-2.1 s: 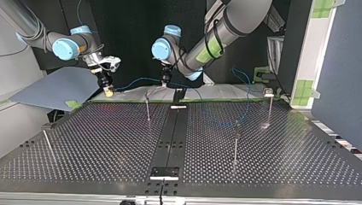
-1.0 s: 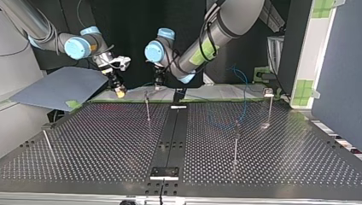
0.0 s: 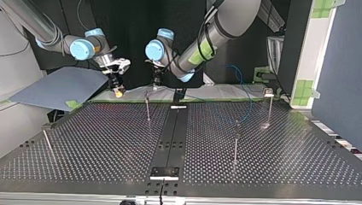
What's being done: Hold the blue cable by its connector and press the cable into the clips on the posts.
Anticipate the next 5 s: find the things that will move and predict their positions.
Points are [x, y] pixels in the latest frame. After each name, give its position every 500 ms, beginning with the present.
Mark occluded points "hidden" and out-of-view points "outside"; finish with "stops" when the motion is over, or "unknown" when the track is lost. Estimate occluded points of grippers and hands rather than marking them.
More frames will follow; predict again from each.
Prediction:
blue cable: [207, 100] [206, 100] [205, 101] [203, 103] [202, 104] [201, 106] [201, 107] [200, 109] [201, 108] [201, 106] [201, 104]
robot's left gripper: [155, 89] [156, 91] [155, 94] [154, 98] [155, 101] [158, 105] [158, 109] [159, 114] [162, 113] [164, 108] [162, 104]
robot's right gripper: [121, 92] [121, 92] [117, 95] [116, 96] [116, 97] [117, 99] [116, 103] [115, 106] stops

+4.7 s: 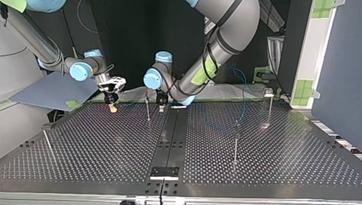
robot's left gripper: [162, 108] [163, 99] [153, 88] [149, 92] [152, 92] [152, 92] [153, 90] [142, 80] [148, 75] [153, 71] [159, 66]

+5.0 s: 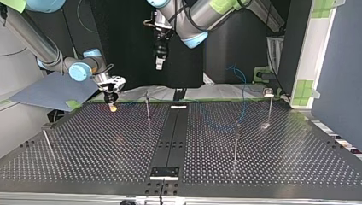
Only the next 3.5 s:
robot's left gripper: [159, 66] [166, 60] [173, 54] stops
robot's right gripper: [116, 106] [115, 106] [112, 107] [106, 110] [104, 114] stops

